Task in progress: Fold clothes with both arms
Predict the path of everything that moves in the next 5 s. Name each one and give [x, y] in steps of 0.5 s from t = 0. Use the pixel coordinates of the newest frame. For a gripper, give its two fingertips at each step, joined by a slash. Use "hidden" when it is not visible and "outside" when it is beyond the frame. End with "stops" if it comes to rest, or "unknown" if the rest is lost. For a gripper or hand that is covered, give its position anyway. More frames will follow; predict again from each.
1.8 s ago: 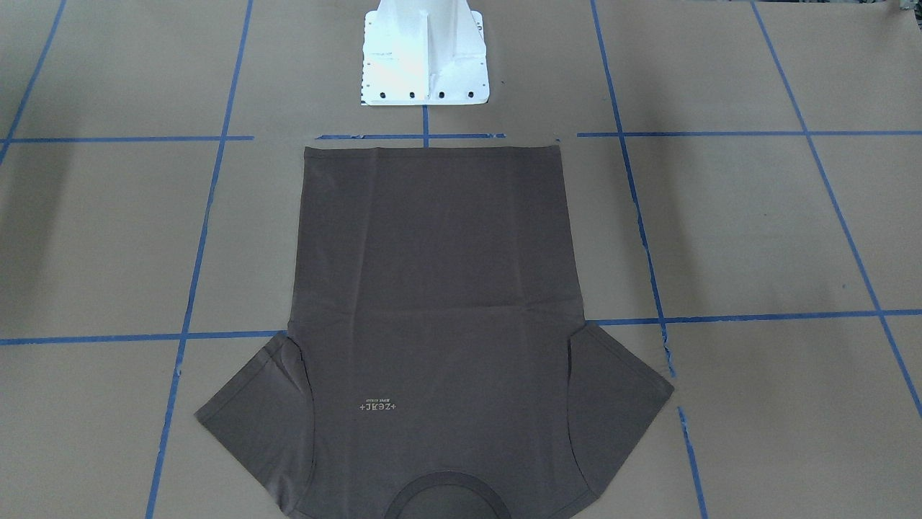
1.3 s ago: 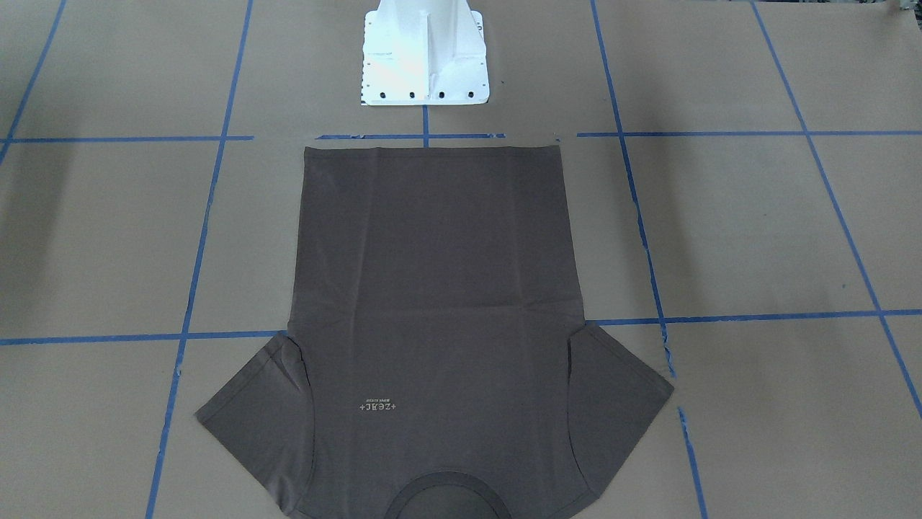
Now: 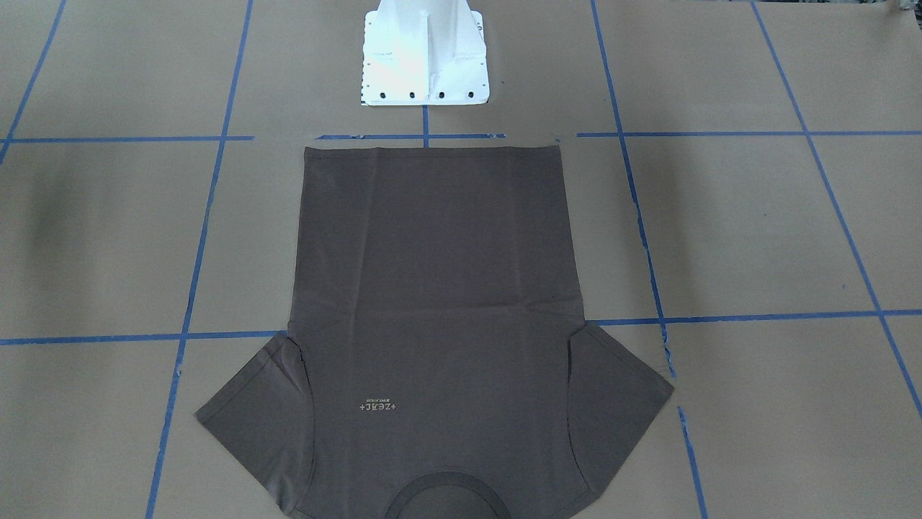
robot's right gripper: outside [100, 363]/[28, 374] [189, 421]/[141, 426] [224, 414]/[185, 418] [223, 414]/[187, 417] [219, 415]/[188, 417] [208, 418]/[207, 418] [257, 421]/[257, 421] [329, 401]/[329, 401] [348, 400]/[347, 400] [352, 405]/[352, 405]

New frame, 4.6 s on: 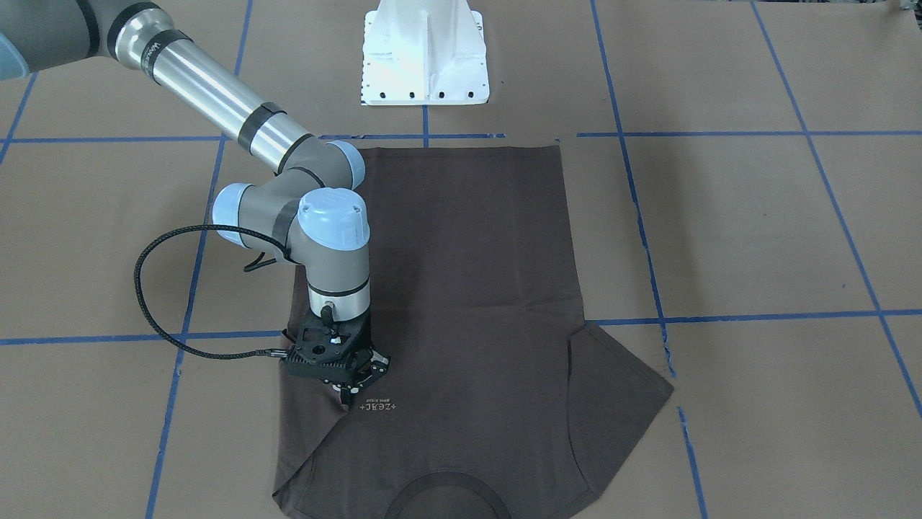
robot's left gripper: outside outside outside outside [906, 304]/[845, 282] [784, 369]/[753, 364] [715, 396]/[687, 396] [689, 395]/[663, 398] [674, 396]/[650, 398] [668, 397]/[648, 398] [648, 398]/[648, 398]
robot's right gripper: [349, 402]/[349, 402] [355, 406]/[354, 406] [360, 408]/[352, 407] [339, 420]/[284, 418] [154, 413]/[71, 427] [61, 381]/outside [55, 378]/outside stops

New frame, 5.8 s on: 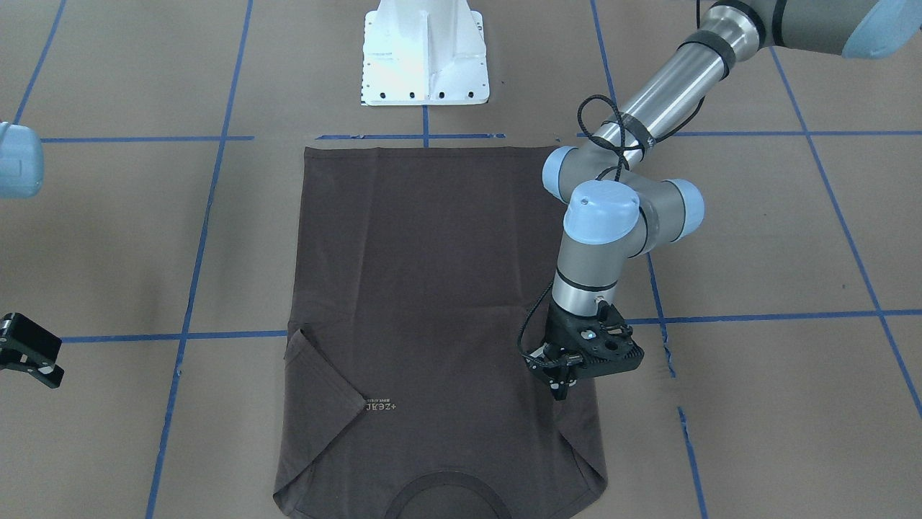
robot's left gripper: [561, 397]/[560, 397] [561, 395]/[542, 397] [582, 346]/[527, 341] [589, 246]/[538, 233] [573, 173]/[532, 167] [566, 155]/[540, 154] stops
robot's right gripper: [54, 381]/outside [59, 380]/outside [146, 332]/[74, 340] [262, 206]/[206, 209] [320, 131]/[274, 132] [327, 120]/[283, 122] stops

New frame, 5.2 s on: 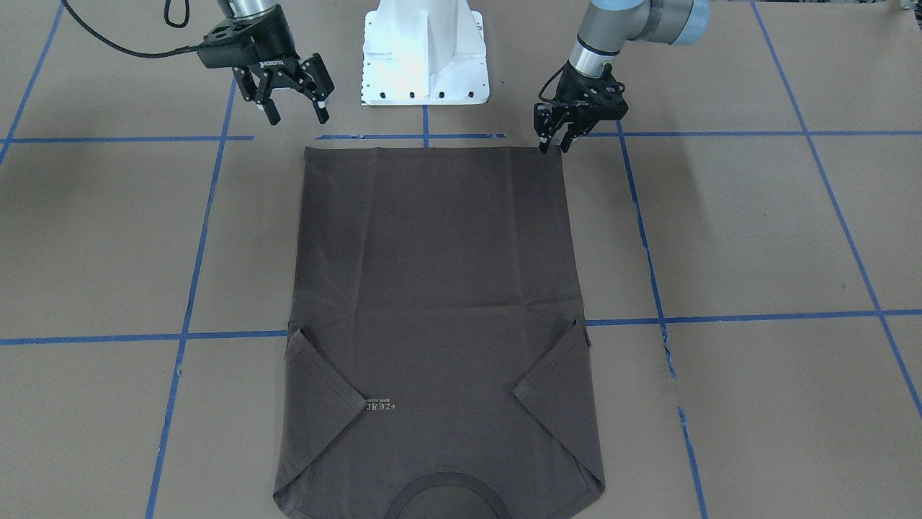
dark brown T-shirt: [438, 343] [438, 343] [438, 343] [438, 343] [438, 343] [438, 343] [438, 343] [438, 343] [438, 342] [438, 341] [433, 311]
robot's left gripper: [561, 154]/[542, 154] [559, 154]/[542, 155] [548, 154]/[548, 154] [539, 152]/[539, 152] [538, 155]/[538, 155] [538, 158]/[538, 158] [539, 158]/[538, 158] [539, 159]/[538, 159] [540, 159]/[540, 159] [539, 156]/[538, 156] [534, 85]/[534, 85]
robot's right gripper: [324, 123]/[279, 125] [324, 123]/[279, 125] [324, 125]/[279, 126] [320, 146]/[283, 144] [317, 151]/[288, 149] [320, 153]/[295, 151] [320, 155]/[298, 152] [323, 157]/[301, 154] [313, 157]/[311, 157] [312, 152]/[312, 152] [293, 78]/[293, 78]

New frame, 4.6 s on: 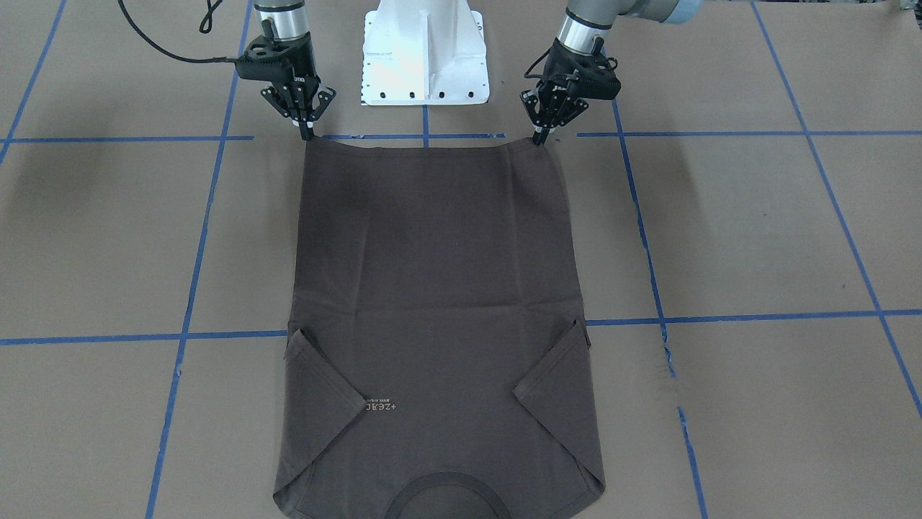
dark brown T-shirt: [438, 340] [431, 299] [423, 258] [420, 253] [421, 289] [423, 308] stops
robot's left gripper: [537, 145]/[537, 145] [538, 53]/[538, 53] [537, 37]/[537, 37] [547, 140]/[547, 140] [576, 258]/[576, 258] [576, 337]/[575, 337] [573, 366]/[573, 366] [573, 368]/[573, 368] [589, 357]/[561, 355] [607, 277]/[557, 266] [577, 238]/[554, 234]
robot's right gripper: [309, 139]/[309, 139] [287, 49]/[287, 49] [283, 34]/[283, 34] [266, 113]/[265, 113] [253, 229]/[253, 229] [269, 327]/[269, 327] [265, 349]/[265, 349] [260, 351]/[259, 351] [270, 355]/[245, 350] [266, 340]/[206, 338] [266, 333]/[207, 335]

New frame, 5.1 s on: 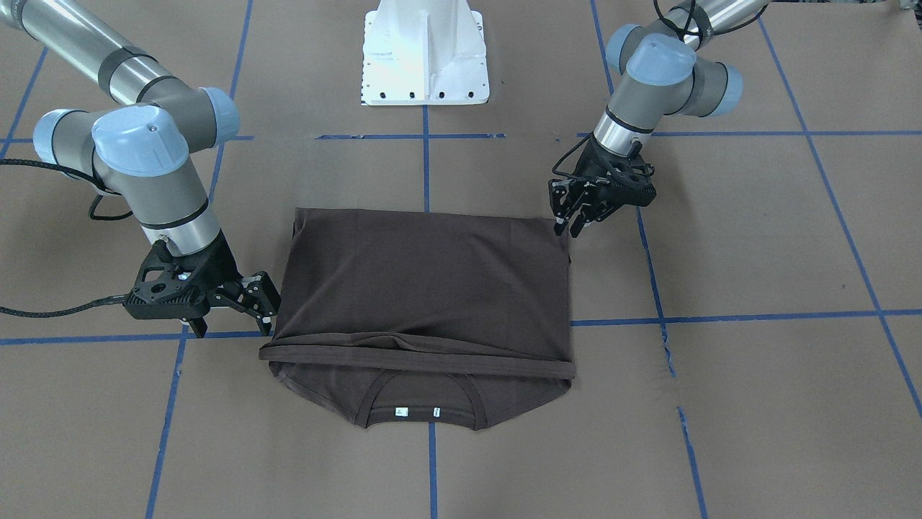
dark brown T-shirt: [425, 313] [425, 313] [425, 313] [427, 314] [438, 322] [468, 345] [499, 368] [513, 379] stops
robot's left gripper: [574, 237]/[555, 234] [576, 236]/[563, 234] [570, 231]/[558, 229] [563, 229]/[561, 229] [593, 255]/[592, 255] [671, 385]/[670, 385] [664, 465]/[662, 465] [697, 443]/[656, 438] [710, 430]/[648, 421] stops
robot's right gripper: [266, 333]/[206, 335] [264, 333]/[205, 335] [262, 334]/[203, 336] [260, 335]/[201, 336] [260, 336]/[201, 337] [258, 337]/[199, 338] [266, 337]/[206, 338] [354, 355]/[305, 350] [403, 346]/[375, 341] [402, 342]/[374, 337] [397, 341]/[372, 337]

